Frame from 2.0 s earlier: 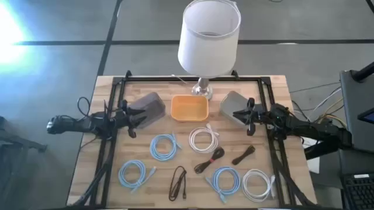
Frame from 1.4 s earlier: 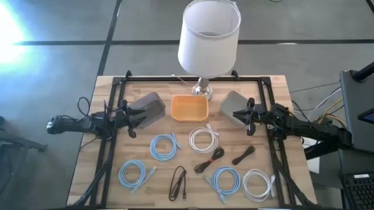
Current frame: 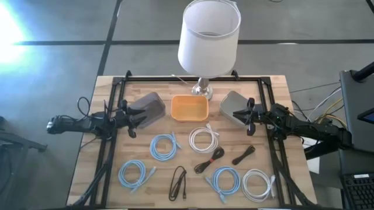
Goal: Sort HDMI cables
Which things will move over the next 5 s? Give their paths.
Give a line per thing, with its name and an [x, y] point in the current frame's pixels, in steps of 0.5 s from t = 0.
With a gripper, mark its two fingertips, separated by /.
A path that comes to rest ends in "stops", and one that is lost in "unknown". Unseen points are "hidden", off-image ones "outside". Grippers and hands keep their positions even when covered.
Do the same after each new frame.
robot's left gripper: [146, 112]/[147, 117] [146, 112]/[147, 117] [146, 112]/[147, 117] [146, 112]/[147, 117] [146, 112]/[147, 117] [146, 112]/[147, 117] [146, 112]/[147, 117] [141, 106]/[143, 112] [142, 102]/[143, 108] [159, 112]/[160, 118] [166, 123]/[166, 129]
robot's right gripper: [233, 115]/[233, 113] [233, 115]/[233, 113] [233, 115]/[233, 113] [233, 115]/[233, 113] [233, 115]/[233, 113] [233, 115]/[233, 113] [233, 114]/[233, 112] [237, 104]/[238, 101] [234, 99]/[234, 94] [215, 105]/[215, 100] [204, 115]/[204, 110]

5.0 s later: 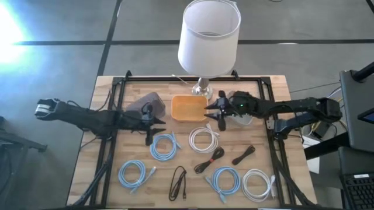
blue coiled cable: [164, 147] [164, 147] [164, 147] [167, 146] [160, 126] [154, 116] [150, 111] [146, 107] stops
robot's left gripper: [166, 123]/[166, 129] [168, 130]/[168, 135] [167, 134]/[167, 139] [169, 134]/[169, 135] [158, 110]/[158, 111] [140, 96]/[141, 96] [139, 98]/[140, 99] [138, 98]/[139, 100] [135, 94]/[139, 98] [135, 96]/[139, 100] [153, 116]/[154, 121]
robot's right gripper: [204, 115]/[204, 110] [196, 119]/[197, 114] [194, 122]/[194, 117] [194, 123]/[194, 119] [194, 123]/[194, 119] [194, 122]/[194, 119] [194, 122]/[194, 119] [194, 122]/[194, 120] [194, 122]/[194, 119] [194, 129]/[194, 124] [194, 131]/[194, 126]

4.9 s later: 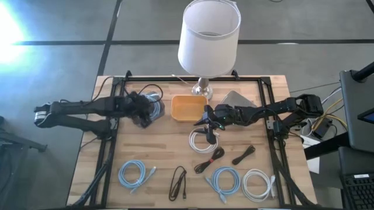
blue coiled cable: [133, 174] [133, 174] [133, 175] [133, 176] [134, 176] [139, 148] [144, 121] [146, 106] [147, 107] stops
robot's left gripper: [150, 108]/[152, 113] [147, 145]/[147, 150] [137, 159]/[136, 163] [136, 164]/[135, 168] [138, 162]/[138, 165] [154, 139]/[155, 141] [143, 100]/[144, 102] [134, 96]/[135, 97] [135, 102]/[137, 103] [134, 102]/[137, 105] [138, 99]/[143, 103]

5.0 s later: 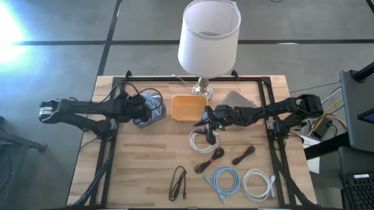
blue coiled cable: [225, 181] [225, 181] [225, 181] [225, 181] [225, 181] [226, 181] [226, 180] [216, 184] [209, 165] [205, 149] [203, 162]
black cable with red tie: [209, 160] [209, 160] [209, 160] [209, 160] [209, 160] [209, 160] [209, 160] [209, 160] [203, 152] [199, 148] [200, 150]
robot's left gripper: [138, 99]/[143, 103] [150, 99]/[155, 104] [151, 99]/[155, 105] [150, 101]/[154, 106] [150, 101]/[154, 106] [150, 101]/[154, 106] [150, 101]/[154, 106] [155, 103]/[159, 108] [171, 121]/[173, 124] [176, 134]/[178, 137] [179, 142]/[180, 146]
robot's right gripper: [194, 132]/[194, 127] [204, 154]/[203, 148] [220, 166]/[220, 160] [223, 165]/[224, 159] [224, 172]/[224, 166] [227, 171]/[226, 165] [226, 167]/[226, 165] [217, 170]/[216, 170] [209, 152]/[209, 151] [213, 138]/[212, 137] [212, 153]/[212, 153]

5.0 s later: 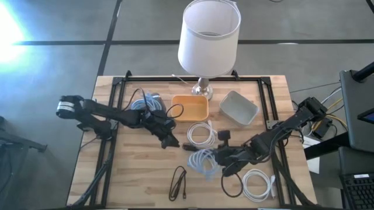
blue coiled cable: [203, 162] [199, 169] [200, 156] [202, 143] [200, 139] [196, 142] [193, 144] [189, 145] [187, 139] [183, 133] [179, 126]
black cable with red tie: [200, 150] [193, 166] [192, 161] [191, 156] stops
robot's left gripper: [179, 142]/[180, 146] [180, 143]/[180, 147] [180, 143]/[180, 147] [180, 143]/[179, 149] [187, 133]/[186, 139] [189, 135]/[187, 140] [188, 136]/[186, 141] [190, 136]/[188, 141] [189, 136]/[189, 136] [188, 134]/[188, 134] [177, 127]/[176, 127]
robot's right gripper: [212, 153]/[212, 153] [206, 156]/[206, 155] [208, 157]/[208, 156] [214, 132]/[214, 131] [211, 131]/[212, 131] [201, 133]/[201, 133] [197, 131]/[197, 131] [190, 135]/[190, 135] [190, 137]/[190, 134] [196, 135]/[196, 129] [197, 134]/[199, 128]

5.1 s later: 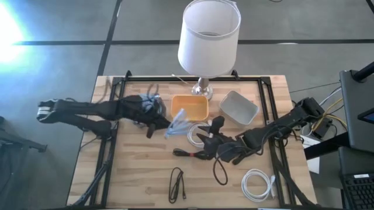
blue coiled cable: [178, 125] [167, 119] [156, 113] [152, 111] [152, 110] [152, 110] [152, 110] [152, 110] [153, 107] stops
robot's left gripper: [171, 123]/[171, 123] [148, 109]/[148, 109] [150, 114]/[150, 114] [150, 114]/[150, 114] [150, 114]/[150, 114] [148, 114]/[149, 115] [144, 114]/[147, 117] [141, 106]/[143, 108] [156, 116]/[157, 118] [151, 111]/[152, 112] [142, 107]/[143, 107]
robot's right gripper: [198, 133]/[199, 127] [198, 133]/[199, 127] [191, 131]/[191, 128] [168, 130]/[168, 130] [158, 119]/[158, 119] [157, 111]/[157, 111] [157, 111]/[157, 111] [157, 110]/[157, 110] [157, 108]/[157, 108] [158, 112]/[158, 112] [158, 115]/[158, 115]

